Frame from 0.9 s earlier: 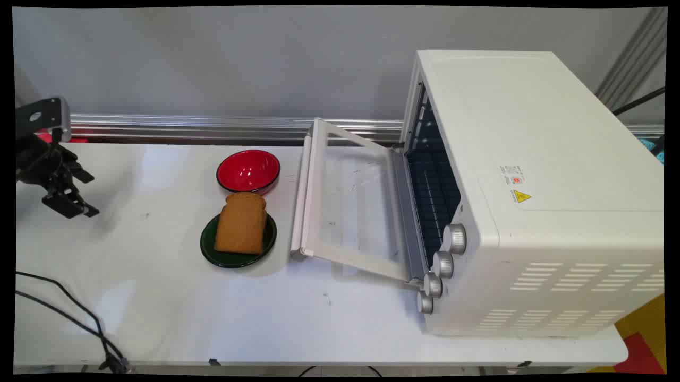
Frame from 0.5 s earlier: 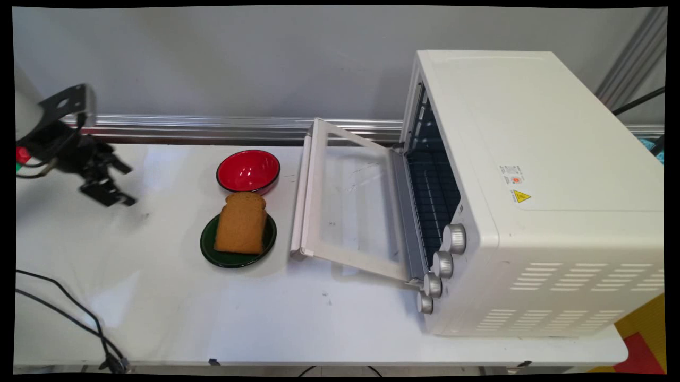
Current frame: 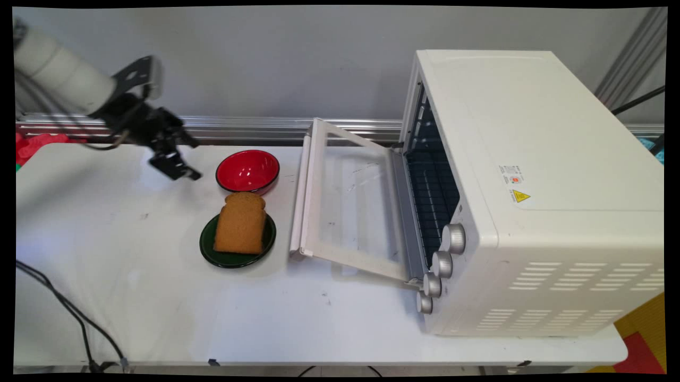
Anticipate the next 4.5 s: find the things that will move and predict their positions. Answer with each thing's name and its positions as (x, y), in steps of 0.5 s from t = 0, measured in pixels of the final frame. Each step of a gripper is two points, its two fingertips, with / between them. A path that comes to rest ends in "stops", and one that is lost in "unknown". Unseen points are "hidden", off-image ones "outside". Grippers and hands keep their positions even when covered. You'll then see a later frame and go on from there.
white oven door with glass window: (348, 202) (348, 202) (348, 202) (348, 202) (348, 202) (348, 202) (348, 202) (350, 199) (356, 191) (360, 186)
black robot gripper: (199, 176)/(197, 145) (235, 174)/(235, 146) (257, 178)/(259, 154) (269, 179)/(271, 167) (275, 182)/(277, 177) (281, 190)/(283, 185) (291, 195)/(293, 191) (302, 189)/(303, 185) (319, 176)/(320, 172) (329, 169)/(330, 164)

